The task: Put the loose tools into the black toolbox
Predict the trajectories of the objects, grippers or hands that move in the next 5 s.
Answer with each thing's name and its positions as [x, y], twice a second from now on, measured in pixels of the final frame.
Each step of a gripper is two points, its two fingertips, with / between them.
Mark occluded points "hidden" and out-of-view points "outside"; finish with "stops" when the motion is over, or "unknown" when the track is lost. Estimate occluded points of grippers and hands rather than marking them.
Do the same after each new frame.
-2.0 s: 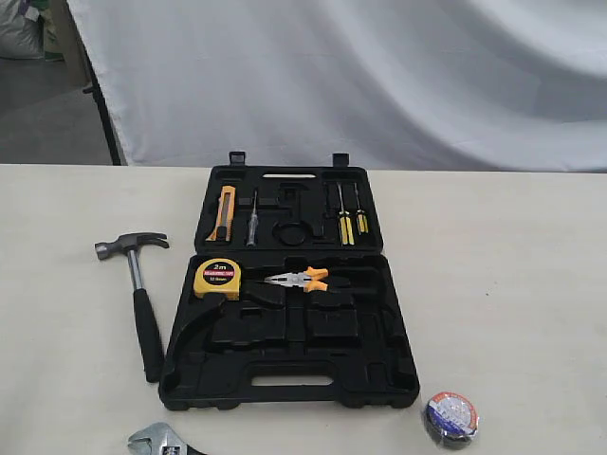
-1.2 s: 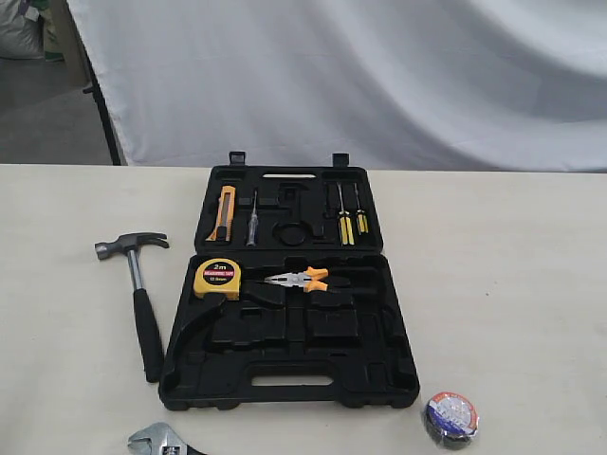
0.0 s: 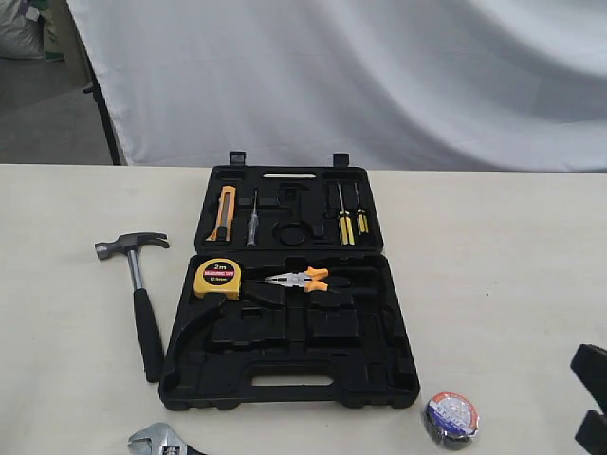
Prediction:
roll of electrical tape: [451, 419] [451, 419] [451, 419] [451, 419] [449, 365] hidden hidden hidden hidden hidden [296, 229]
robot's right gripper: [590, 351]/[590, 351] [482, 398]/[547, 392] [416, 421]/[473, 394] [417, 432]/[462, 406] [426, 371]/[473, 352] [370, 269]/[416, 264] [284, 224]/[321, 220] [269, 228]/[304, 224] [273, 229]/[307, 225] [270, 231]/[310, 225] [260, 172]/[311, 167]

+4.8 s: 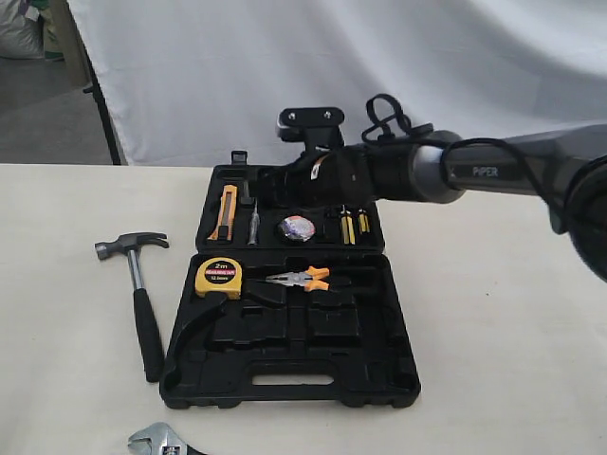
robot's right gripper: [259, 197]/[310, 192] [279, 205]/[299, 201] [291, 217]/[291, 217] [286, 148]/[327, 142] [184, 322]/[223, 276] outside/[195, 396] outside/[188, 430] outside/[181, 436] outside [168, 446]/[172, 441] outside/[162, 422]

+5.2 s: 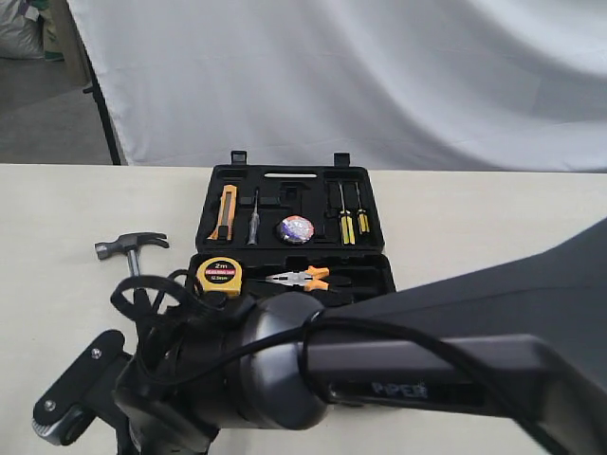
adjustable wrench: hidden hidden [271, 407] [317, 363] [322, 360] [326, 354] [329, 348] [323, 339] [311, 326] [311, 323] [311, 320]
robot's right gripper: outside/[173, 440] outside/[177, 450] [201, 357]/[233, 320] [262, 290]/[262, 290] [256, 277]/[287, 259] [258, 320]/[301, 302] [262, 312]/[293, 295] [264, 316]/[284, 287] [236, 309]/[258, 282] [237, 311]/[257, 282] [234, 317]/[251, 287]

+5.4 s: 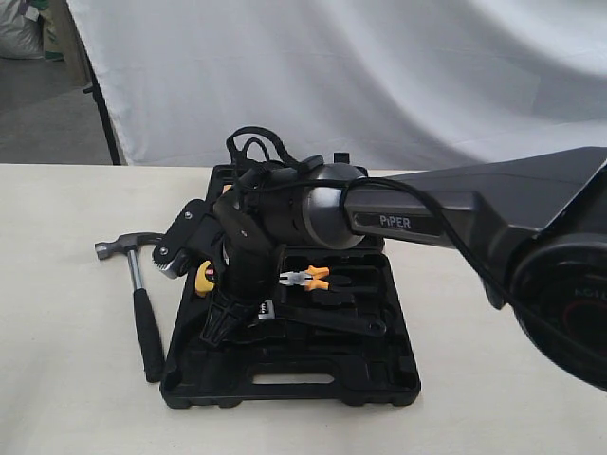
adjustable wrench: [311, 318] [313, 318] [314, 318] [314, 317] [313, 316] [313, 316] [311, 312] [309, 309] [309, 301] [310, 296] [310, 296]
black toolbox: [289, 289] [289, 289] [289, 289] [289, 289] [289, 289] [289, 289] [289, 289] [290, 288] [293, 281] stops
robot's right gripper: [234, 316]/[251, 286] [237, 310]/[256, 281] [243, 306]/[260, 276] [247, 312]/[279, 268] [259, 267]/[293, 228] [309, 276]/[309, 276] [290, 305]/[290, 305] [292, 306]/[292, 305] [300, 297]/[300, 296] [302, 284]/[302, 284] [303, 291]/[303, 291]

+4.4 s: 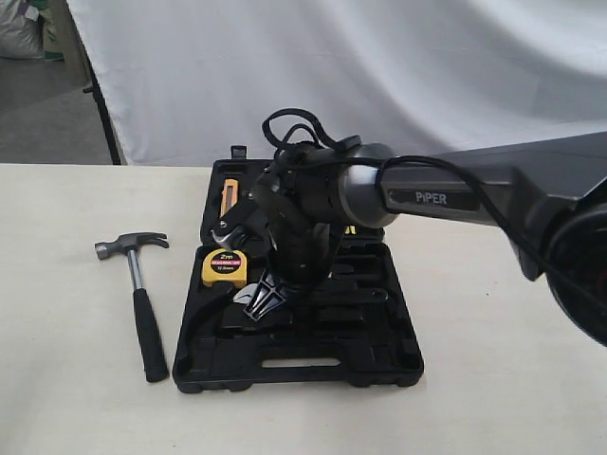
robot's right gripper: [302, 287]/[302, 287] [305, 295]/[305, 295] [338, 239]/[338, 239] [379, 303]/[380, 303] [366, 287]/[366, 287] [291, 301]/[291, 301] [263, 276]/[263, 276] [261, 298]/[262, 298] [228, 280]/[228, 280] [84, 302]/[131, 278] [99, 317]/[148, 290]

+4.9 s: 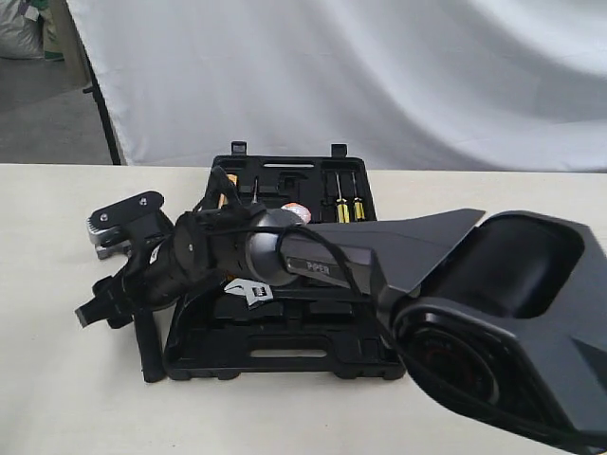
claw hammer: [139, 301] [126, 314] [117, 359] [137, 419] [142, 432] stops
robot's right gripper: [97, 312]/[148, 285] [110, 316]/[134, 300] [91, 367]/[111, 355] [147, 453]/[165, 436] outside/[176, 450] outside/[176, 450] outside/[176, 450] outside/[187, 443] [95, 418]/[136, 379] [97, 432]/[136, 393] [98, 433]/[126, 396]

